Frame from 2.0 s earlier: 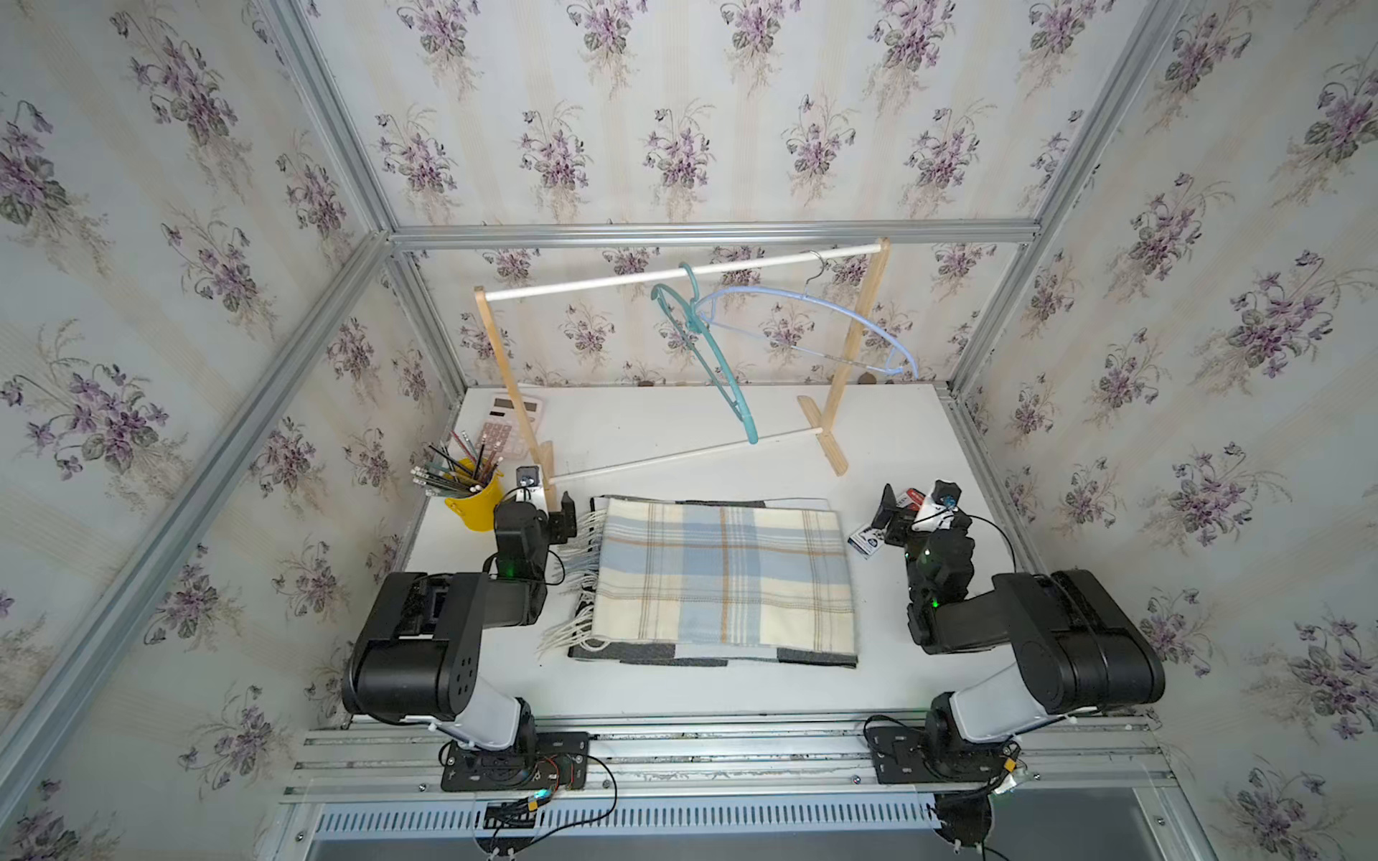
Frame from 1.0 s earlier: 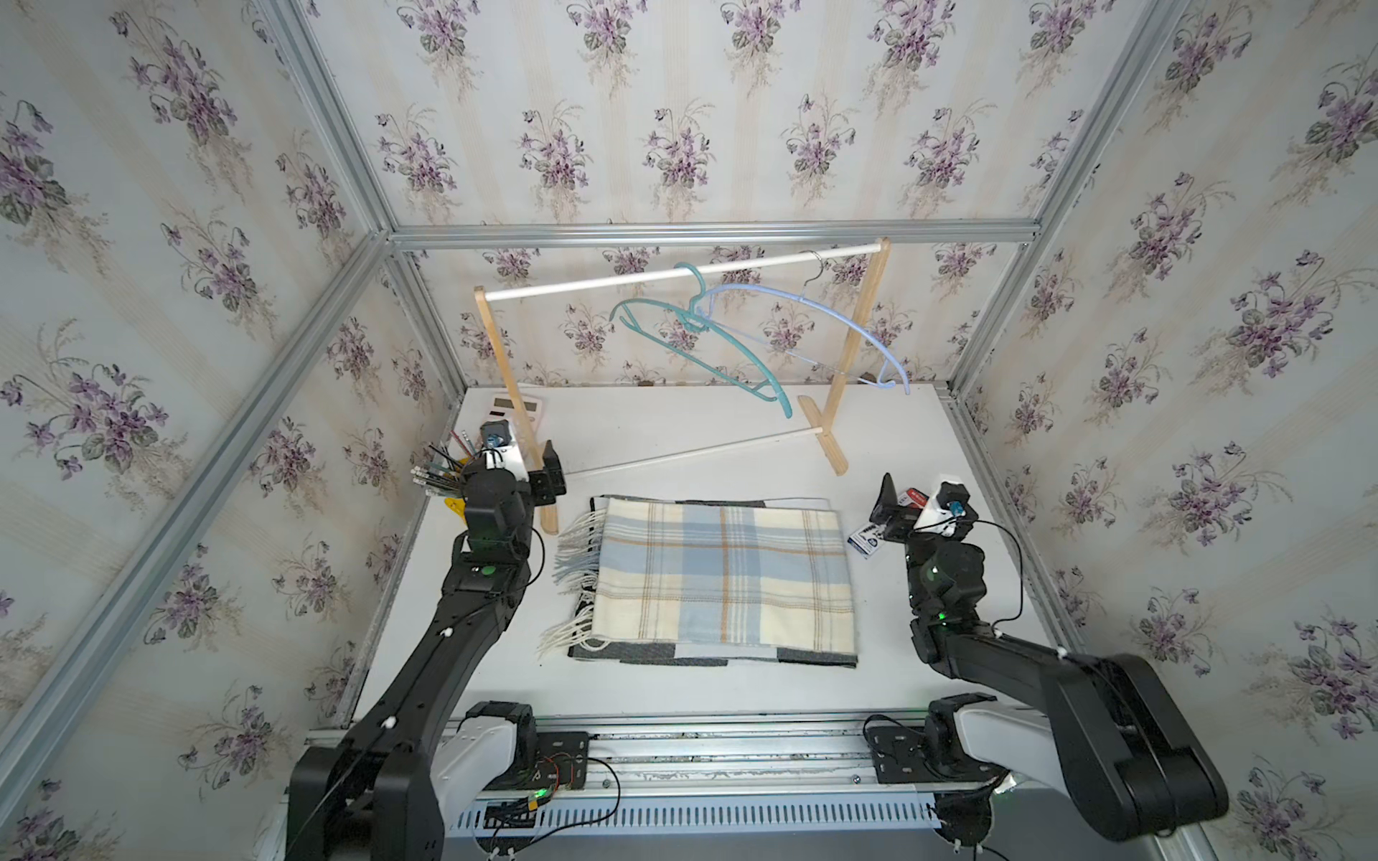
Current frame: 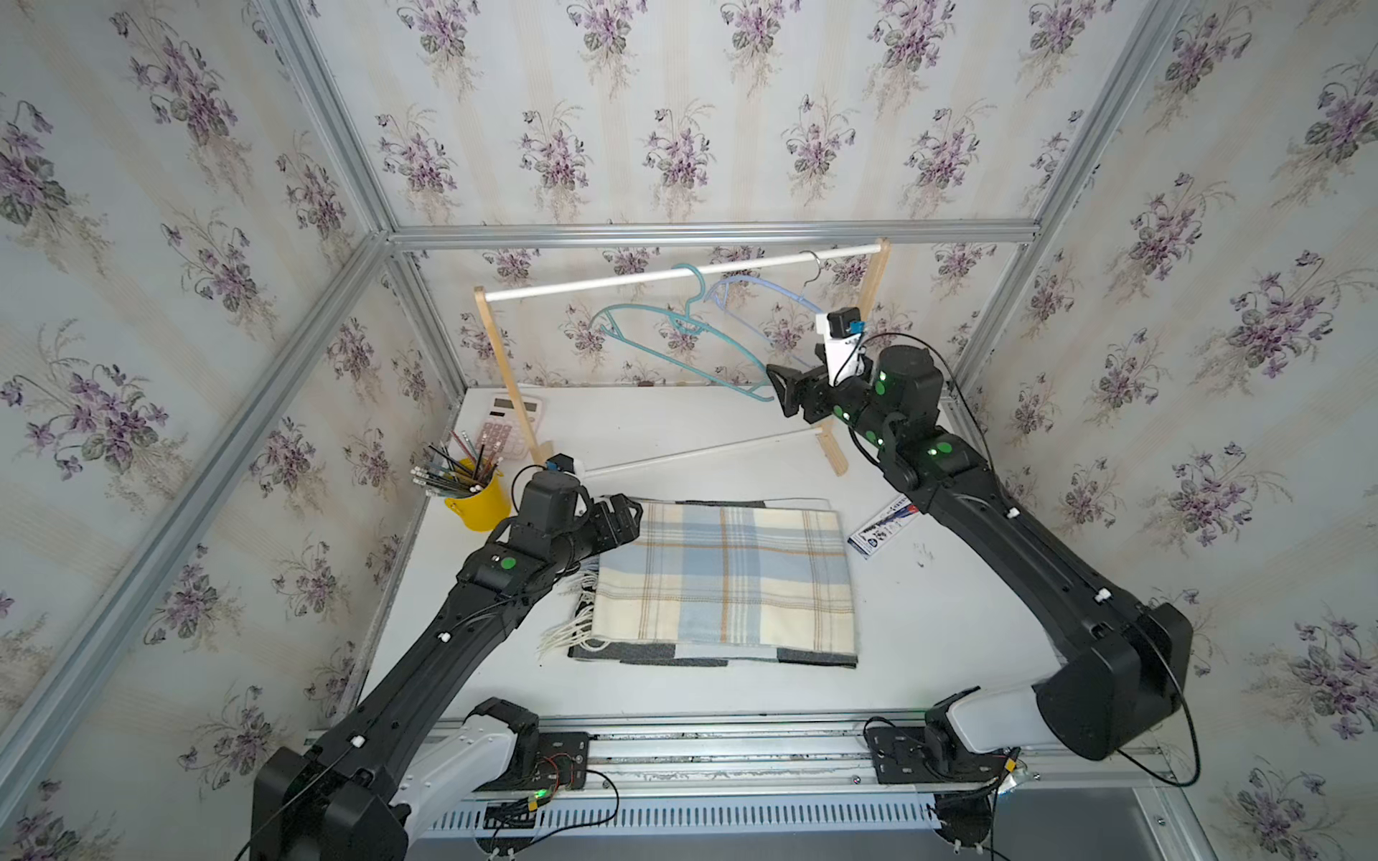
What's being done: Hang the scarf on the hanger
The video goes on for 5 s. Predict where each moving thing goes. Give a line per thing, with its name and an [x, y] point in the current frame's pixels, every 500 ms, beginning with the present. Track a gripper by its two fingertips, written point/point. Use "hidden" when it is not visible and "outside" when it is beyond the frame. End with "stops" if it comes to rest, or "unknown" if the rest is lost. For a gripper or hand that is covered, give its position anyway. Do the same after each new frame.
teal plastic hanger: [685, 342] [683, 343] [681, 344] [672, 336] [693, 447] [726, 469] [733, 476] [708, 468] [698, 515] [721, 568] [720, 576]
robot's left gripper: [596, 526]/[640, 509] [608, 527]/[653, 513] [609, 528]/[653, 514] [597, 525]/[642, 509] [574, 507]/[621, 490] [654, 459]/[708, 450] [701, 454]/[725, 450] [702, 452]/[707, 451] [662, 462]/[666, 462] [702, 520]/[705, 520] [695, 529]/[698, 528]
robot's right gripper: [769, 368]/[815, 349] [712, 371]/[738, 351] [707, 370]/[712, 366] [705, 365]/[710, 361] [735, 489]/[741, 485] [749, 528]/[756, 526] [748, 524]/[754, 522] [719, 521]/[755, 508] [776, 530]/[825, 520] [847, 561]/[874, 578] [841, 575]/[854, 583]

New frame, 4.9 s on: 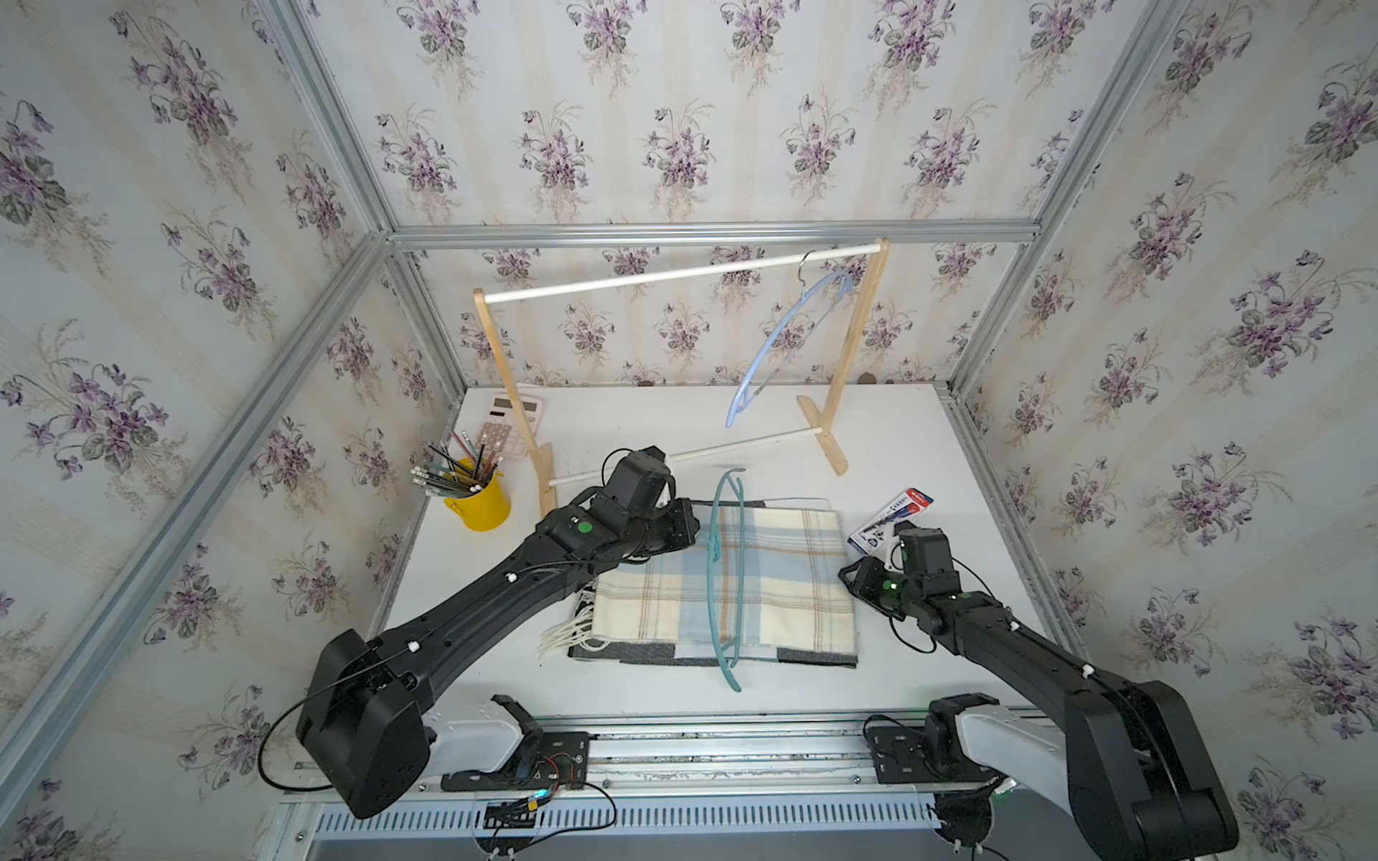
teal plastic hanger: [721, 575] [717, 583] [711, 583] [701, 583] [695, 582] [690, 581] [704, 582] [722, 583] [729, 578] [730, 577] [743, 570]
cream and blue plaid scarf: [713, 579] [713, 579] [700, 578] [674, 581] stops
robot's left gripper: [696, 527]/[699, 526] [690, 536]/[694, 535] [684, 536]/[687, 536] [678, 534]/[681, 534] [679, 529]/[682, 528] [664, 530]/[667, 529] [677, 530]/[680, 529] [717, 524]/[721, 524] stops
robot's right gripper: [841, 574]/[856, 584] [846, 568]/[849, 569] [768, 554]/[770, 554] [702, 558]/[703, 559] [680, 539]/[681, 540] [679, 554]/[700, 567] [702, 555]/[730, 563] [763, 582]/[796, 579] [722, 606]/[760, 595] [713, 597]/[748, 590] [737, 591]/[751, 588]

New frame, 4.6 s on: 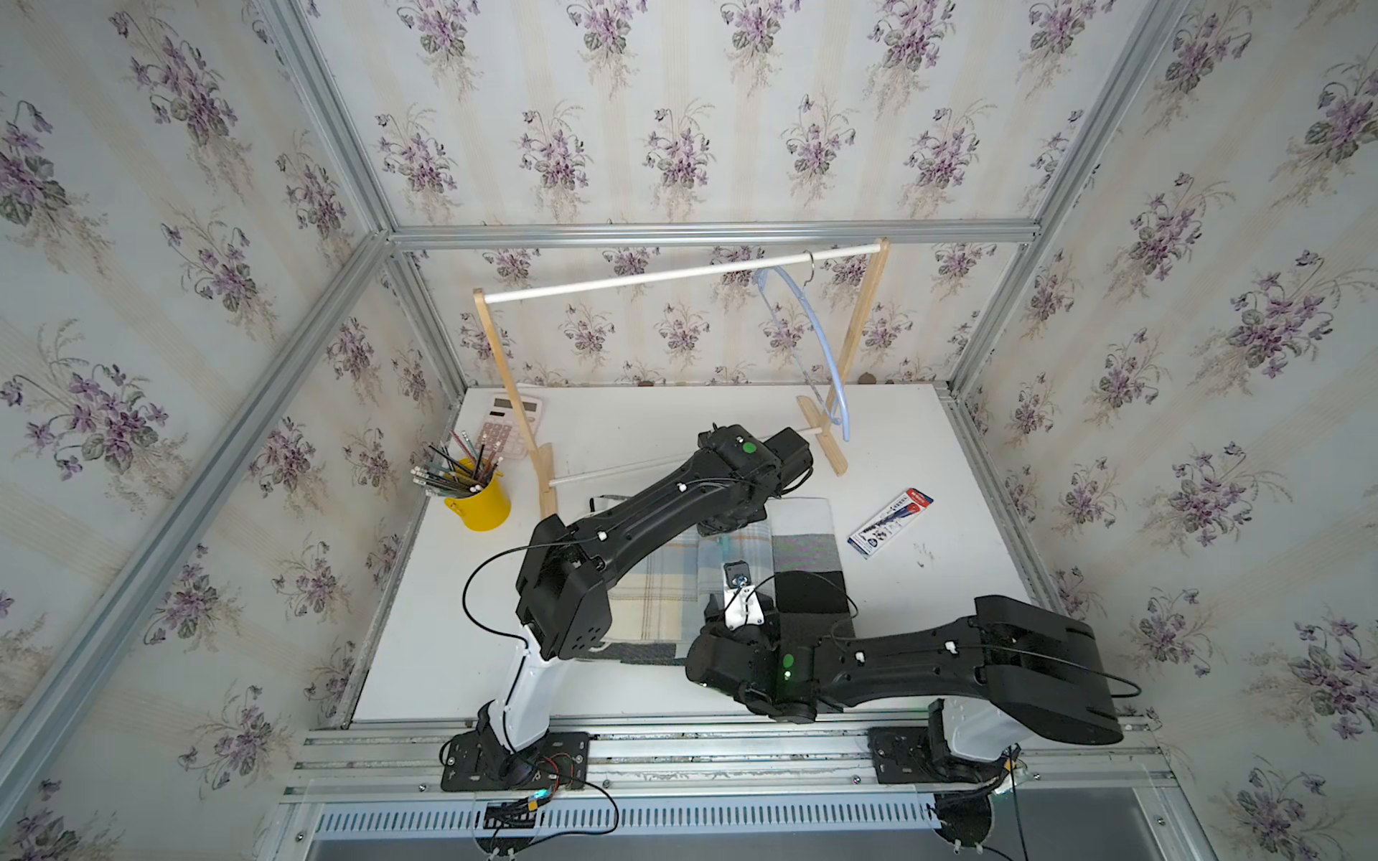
teal plastic hanger: [730, 577] [746, 568] [762, 560] [765, 555] [761, 534] [752, 503] [741, 475] [723, 461] [704, 448] [713, 413] [726, 407]
cream and blue plaid scarf: [672, 581] [674, 580] [676, 579] [678, 577] [676, 567] [672, 551] [667, 536] [656, 523] [644, 510] [648, 491] [661, 480]
robot's left gripper: [713, 518]/[717, 517] [718, 517]/[722, 516] [685, 510]/[745, 500] [669, 561]/[714, 553] [709, 572]/[738, 564] [722, 544]/[725, 544] [664, 484]/[666, 483] [636, 469]/[638, 469] [611, 483]/[613, 482] [593, 537]/[595, 536] [606, 532]/[608, 530]
robot's right gripper: [713, 597]/[747, 590] [739, 590]/[749, 588] [757, 581]/[763, 581] [768, 578]/[774, 579] [769, 581]/[774, 581] [770, 572]/[776, 572] [776, 498]/[783, 498] [743, 491]/[748, 490] [747, 477]/[752, 476] [764, 434]/[770, 432] [781, 423]/[786, 421]

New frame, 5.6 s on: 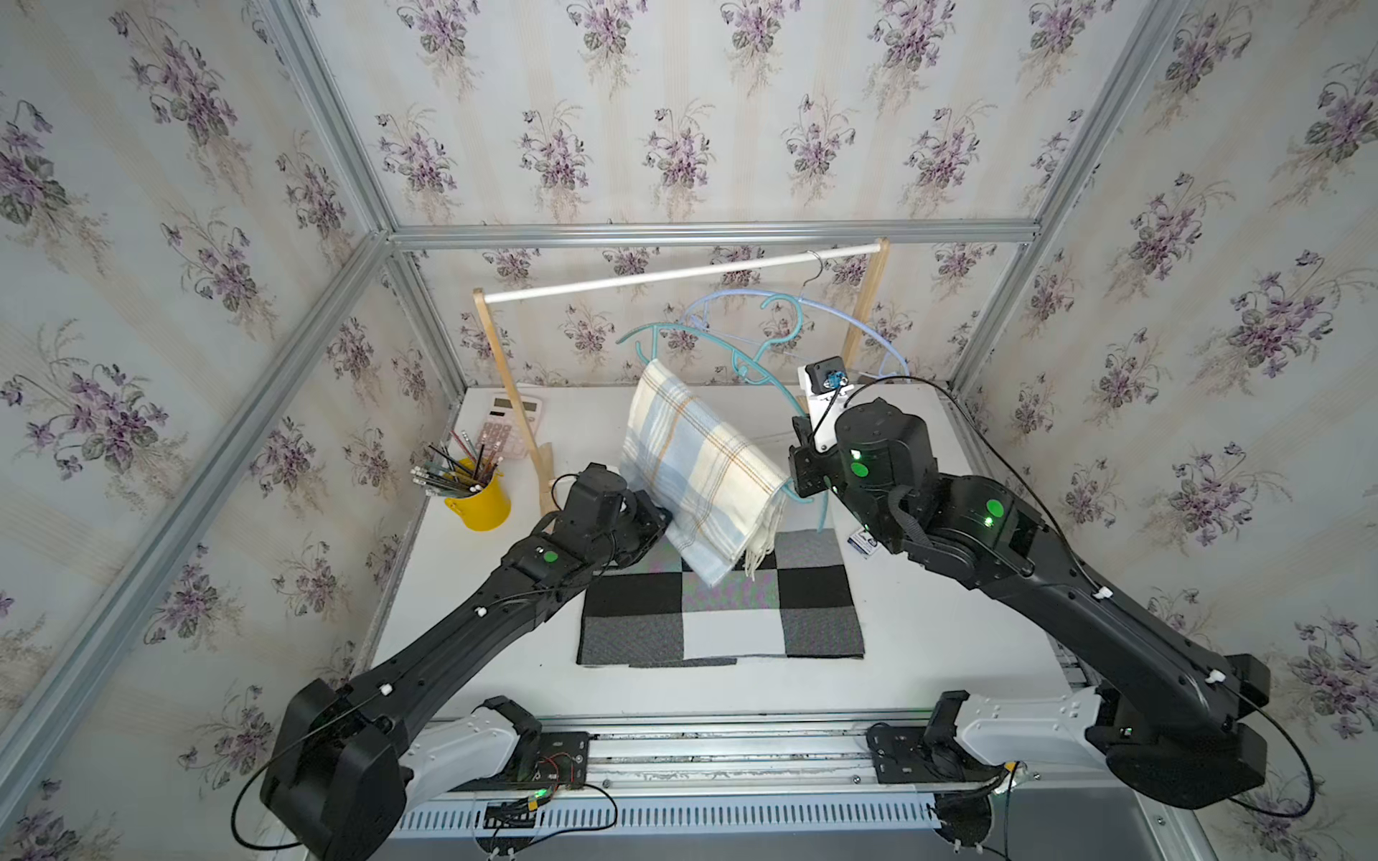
teal plastic hanger: [745, 398] [751, 392] [741, 377] [724, 399] [688, 404] [659, 363] [630, 349] [607, 359] [610, 367] stops
cream and blue plaid scarf: [704, 469] [713, 461] [707, 439] [705, 467] [684, 477] [651, 436] [616, 418] [601, 426] [608, 426] [616, 426] [622, 419]
robot's left gripper: [670, 518]/[671, 516] [687, 511]/[689, 509] [654, 522]/[688, 496] [580, 515]/[623, 490] [605, 444]/[640, 406] [507, 537]/[551, 504] [508, 576]/[554, 546] [521, 577]/[566, 548] [532, 573]/[578, 546] [590, 556]/[630, 540] [616, 555]/[653, 544]
robot's right gripper: [796, 420]/[802, 418] [805, 413]/[811, 411] [796, 401]/[802, 399] [783, 427]/[789, 423] [757, 425]/[763, 422] [709, 385]/[714, 382] [667, 367]/[671, 364] [645, 385]/[658, 377] [637, 421]/[695, 381] [827, 375]/[887, 363] [834, 360]/[881, 342]

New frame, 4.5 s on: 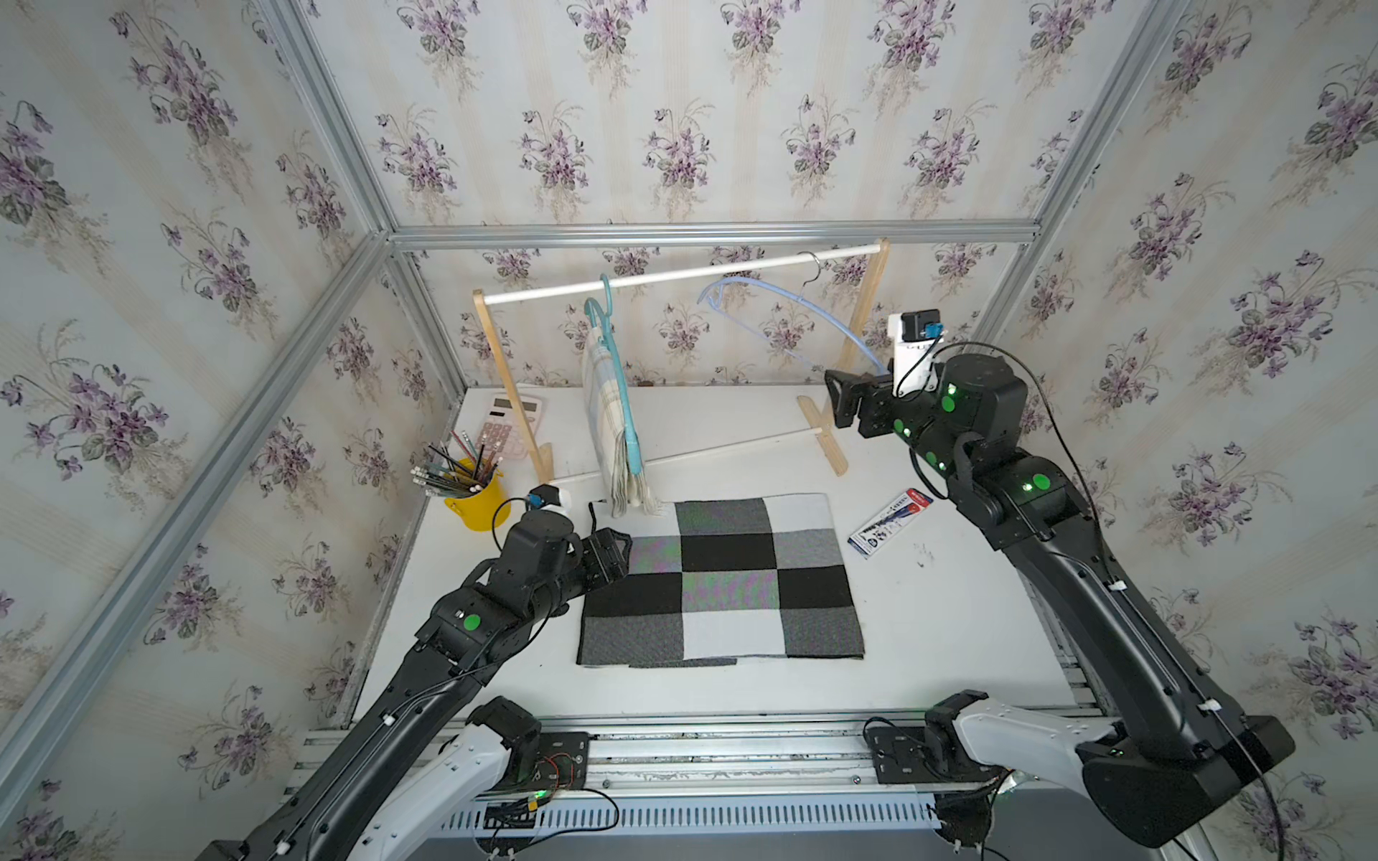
light blue arched hanger: [801, 329] [801, 329] [802, 329] [806, 328] [810, 327] [783, 413] [768, 470] [773, 479] [770, 482] [756, 486] [743, 491]
robot's left gripper: [590, 556]/[630, 540] [616, 555]/[653, 544] [616, 556]/[654, 545] [615, 556]/[653, 545] [611, 557]/[648, 546] [598, 539]/[635, 527] [658, 498]/[697, 493] [717, 447]/[760, 441] [752, 455]/[776, 453] [758, 461]/[761, 460] [739, 444]/[741, 443]
robot's right gripper: [827, 375]/[887, 363] [834, 360]/[881, 342] [832, 363]/[857, 353] [831, 364]/[838, 361] [837, 357]/[843, 354] [833, 423]/[840, 421] [795, 552]/[802, 550] [784, 552]/[792, 550] [783, 550]/[790, 549] [781, 550]/[788, 548] [748, 573]/[804, 545]

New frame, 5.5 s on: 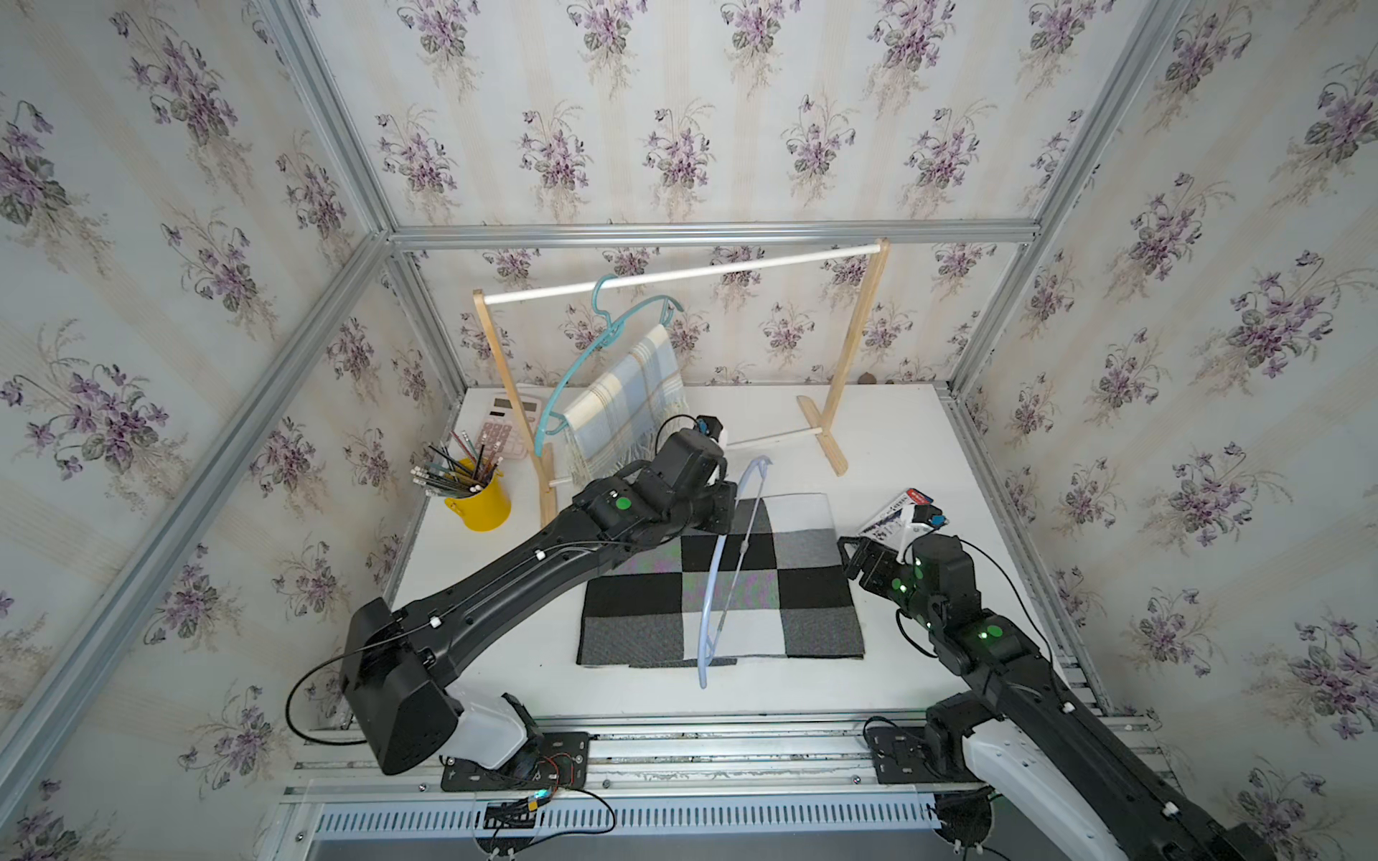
light blue arched hanger: [730, 566] [728, 564] [719, 569] [711, 574] [702, 579] [698, 585] [696, 591] [698, 594] [698, 595] [694, 602] [689, 611]
black and grey checkered scarf: [719, 581] [719, 581] [707, 583] [695, 585] [683, 588] [679, 589] [676, 590] [674, 590] [673, 590] [664, 593] [655, 598]
robot's left gripper: [725, 496]/[727, 497] [703, 508]/[705, 508] [679, 524]/[681, 523] [673, 525]/[675, 525] [670, 531]/[671, 530] [667, 538]/[669, 537] [665, 541]/[667, 540] [672, 545]/[673, 544] [673, 545]/[675, 545] [672, 550]/[674, 550] [667, 562]/[668, 562]
robot's right gripper: [838, 543]/[876, 559] [834, 563]/[861, 579] [829, 554]/[843, 561] [826, 534]/[828, 534] [694, 561]/[696, 561] [674, 555]/[675, 557] [695, 533]/[726, 549] [766, 602]/[793, 609] [762, 608]/[764, 609] [709, 610]/[711, 609] [661, 633]/[662, 632]

